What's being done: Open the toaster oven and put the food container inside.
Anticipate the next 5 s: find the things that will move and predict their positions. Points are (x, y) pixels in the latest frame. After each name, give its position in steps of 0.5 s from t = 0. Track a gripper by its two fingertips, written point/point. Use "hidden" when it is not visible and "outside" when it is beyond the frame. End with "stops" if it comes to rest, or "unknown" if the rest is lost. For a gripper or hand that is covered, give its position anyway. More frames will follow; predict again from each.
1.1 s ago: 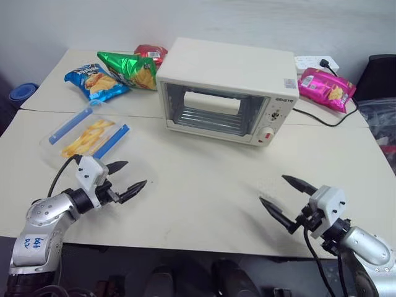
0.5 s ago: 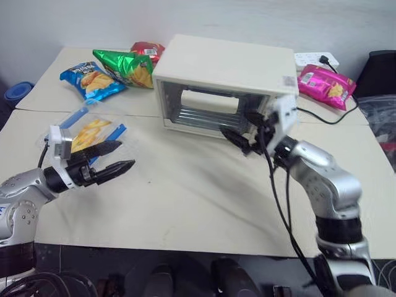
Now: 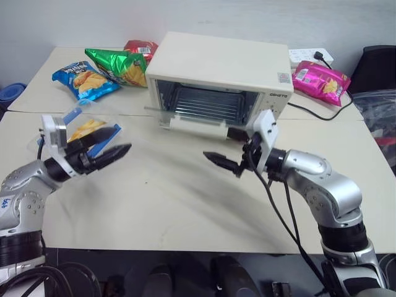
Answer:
glass toaster oven door with white handle: (199, 122) (204, 124) (206, 134) (206, 146) (207, 158) stops
clear food container with blue clips and fries: (75, 134) (82, 133) (85, 134) (89, 134) (93, 135) (95, 134) (96, 133) (92, 133) (100, 131) (134, 126) (209, 140)
left gripper: (116, 129)/(131, 145) (168, 90)/(168, 93) (168, 105)/(169, 107) (171, 131)/(171, 133) (173, 156)/(174, 158) (113, 153)/(115, 158) (64, 149)/(65, 155) (82, 153)/(81, 157) (79, 147)/(79, 150) (108, 134)/(108, 136) (180, 136)/(179, 138)
right gripper: (222, 131)/(203, 153) (224, 139)/(204, 162) (238, 148)/(219, 173) (256, 158)/(236, 184) (275, 167)/(253, 194) (252, 156)/(234, 187) (237, 152)/(223, 186) (245, 154)/(229, 185) (250, 162)/(232, 192) (257, 166)/(238, 194) (278, 172)/(253, 197)

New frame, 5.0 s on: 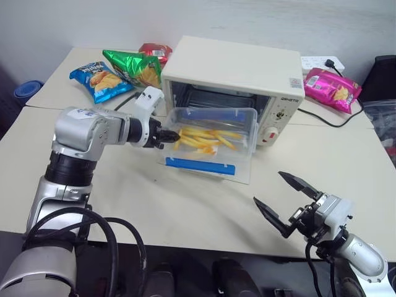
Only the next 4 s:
glass toaster oven door with white handle: (207, 157) (209, 158) (210, 158) (209, 157) (207, 156) (205, 156) (205, 150) (211, 122) (214, 108)
clear food container with blue clips and fries: (209, 140) (205, 135) (204, 137) (209, 124) (213, 111) (215, 104) stops
left gripper: (180, 136)/(179, 138) (166, 120)/(170, 126) (150, 118)/(157, 126) (170, 118)/(175, 123) (190, 118)/(192, 120) (180, 119)/(182, 130) (141, 134)/(144, 159) (127, 132)/(134, 157) (121, 134)/(132, 161)
right gripper: (278, 172)/(253, 197) (274, 168)/(253, 188) (264, 165)/(251, 179) (252, 149)/(244, 158) (240, 133)/(237, 137) (247, 137)/(246, 139) (269, 162)/(268, 164) (263, 132)/(262, 134) (279, 95)/(277, 97)

